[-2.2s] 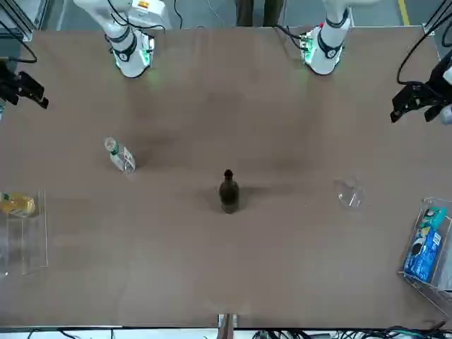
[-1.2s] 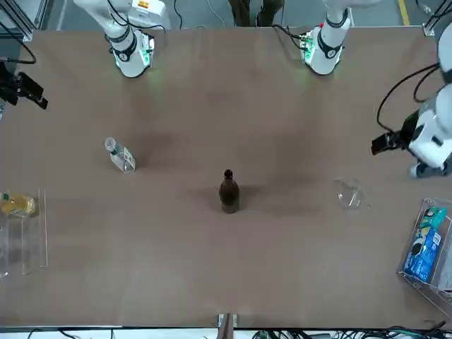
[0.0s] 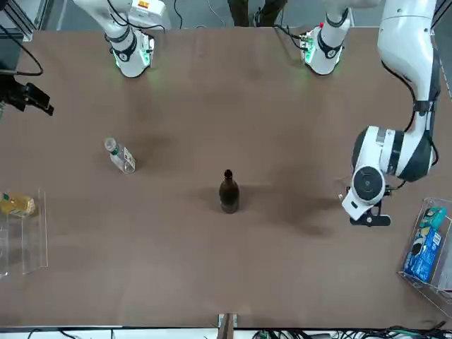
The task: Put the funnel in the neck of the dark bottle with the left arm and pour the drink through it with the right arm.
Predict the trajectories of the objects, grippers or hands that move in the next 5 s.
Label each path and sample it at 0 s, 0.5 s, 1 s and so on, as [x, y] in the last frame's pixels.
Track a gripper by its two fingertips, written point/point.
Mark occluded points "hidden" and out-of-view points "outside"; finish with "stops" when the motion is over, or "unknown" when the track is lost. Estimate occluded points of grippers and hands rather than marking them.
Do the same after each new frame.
clear funnel: [350, 193] hidden hidden hidden hidden [308, 171] [270, 148] [236, 143] [224, 144] [226, 153] [228, 160]
left gripper: [53, 112]/[24, 108] [45, 109]/[18, 114] [36, 106]/[11, 120] [32, 105]/[11, 128] [46, 114]/[33, 144] [61, 127]/[54, 157] [78, 137]/[73, 165] [93, 144]/[90, 169] [101, 144]/[98, 170] [109, 145]/[108, 170] [117, 147]/[116, 171]
right gripper: [347, 194]/[367, 197] [347, 194]/[364, 197] [347, 194]/[361, 198] [345, 193]/[356, 197] [340, 191]/[345, 194] [325, 173]/[328, 175] [288, 151]/[291, 151] [253, 148]/[257, 149] [240, 150]/[244, 151] [242, 158]/[246, 159] [244, 165]/[247, 165]

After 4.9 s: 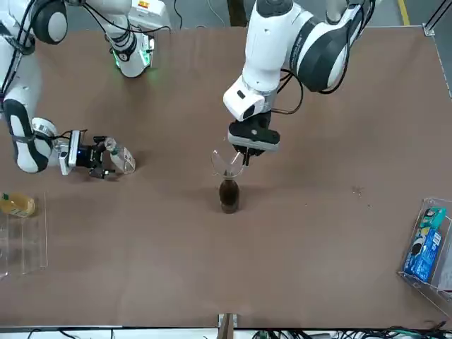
clear plastic drink bottle: [121, 156] [121, 156] [121, 156] [121, 157] [121, 157] [121, 157] [120, 157] [114, 157] [99, 155] [84, 147] [82, 137]
left gripper: [116, 146]/[115, 171] [121, 149]/[120, 173] [125, 151]/[123, 173] [127, 152]/[125, 171] [129, 154]/[127, 169] [129, 154]/[127, 169] [128, 155]/[127, 168] [122, 154]/[121, 168] [107, 149]/[105, 165] [92, 138]/[89, 156] [89, 127]/[85, 145]
right gripper: [244, 165]/[247, 165] [244, 165]/[248, 166] [242, 165]/[249, 166] [240, 165]/[251, 167] [237, 165]/[253, 167] [248, 172]/[267, 170] [264, 174]/[284, 174] [275, 174]/[294, 180] [272, 173]/[290, 186] [269, 163]/[284, 190] [257, 154]/[262, 185]

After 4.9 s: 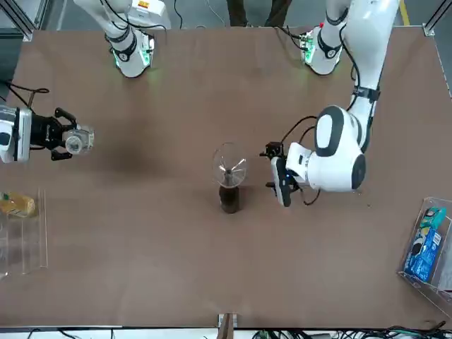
clear plastic drink bottle: [80, 140] [92, 126] [122, 118] [145, 112] [174, 100] [182, 95] [192, 91] [200, 90] [208, 102] [214, 104] [221, 105]
left gripper: [85, 129]/[83, 148] [101, 117]/[97, 134] [130, 106]/[120, 119] [153, 97]/[139, 107] [182, 85]/[166, 93] [189, 80]/[173, 87] [199, 77]/[183, 84] [207, 77]/[192, 83] [215, 90]/[200, 95] [222, 91]/[206, 96] [228, 93]/[212, 97]
right gripper: [260, 155]/[266, 185] [246, 153]/[245, 186] [243, 149]/[243, 185] [239, 147]/[240, 185] [237, 148]/[237, 186] [233, 150]/[234, 186] [230, 151]/[231, 186] [228, 152]/[229, 186] [225, 157]/[226, 182] [225, 160]/[226, 181] [225, 163]/[225, 180]

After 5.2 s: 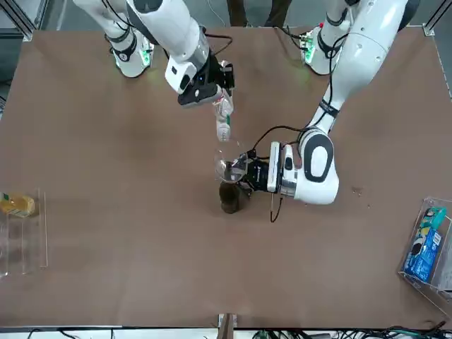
clear plastic drink bottle: [223, 105] [227, 103] [229, 101] [229, 101] [230, 102] [231, 101] [232, 101] [232, 100] [229, 103] [221, 109] [198, 129]
left gripper: [231, 94]/[215, 97] [236, 94]/[219, 96] [238, 94]/[221, 95] [239, 96]/[222, 96] [240, 97]/[222, 96] [241, 97]/[223, 96] [242, 97]/[224, 95] [241, 97]/[223, 95] [238, 98]/[221, 98] [230, 99]/[213, 100] [205, 115]/[188, 119]

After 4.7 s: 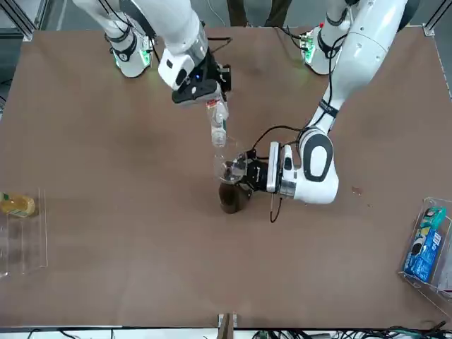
clear plastic drink bottle: [218, 112] [184, 140] [147, 168] [107, 187] [78, 188] [81, 178] [105, 167] [111, 163] [114, 163] [116, 165] [117, 168]
left gripper: [225, 98]/[208, 101] [191, 126]/[174, 131] [154, 153]/[137, 162] [114, 174]/[99, 186] [87, 178]/[79, 196] [89, 171]/[83, 189] [113, 165]/[109, 179] [119, 160]/[116, 173] [122, 161]/[118, 173] [124, 163]/[120, 176] [125, 166]/[122, 179]
right gripper: [225, 164]/[225, 181] [233, 161]/[230, 190] [257, 170]/[253, 204] [303, 186]/[302, 220] [335, 175]/[345, 212] [368, 160]/[391, 186] [372, 148]/[401, 164] [390, 143]/[423, 150] [395, 125]/[427, 129] [397, 118]/[429, 120] [397, 127]/[431, 129]

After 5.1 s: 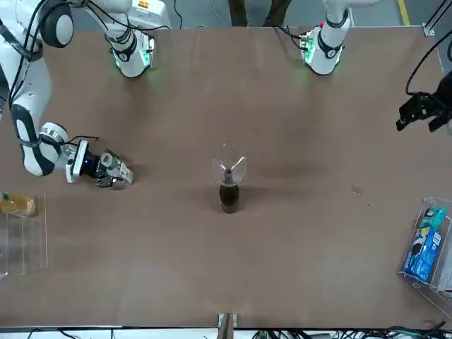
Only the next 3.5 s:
left gripper: [126, 167]/[122, 180] [126, 165]/[121, 183] [125, 162]/[118, 187] [113, 157]/[107, 185] [95, 151]/[89, 178] [75, 144]/[67, 168] [55, 135]/[38, 152] [40, 129]/[16, 140]

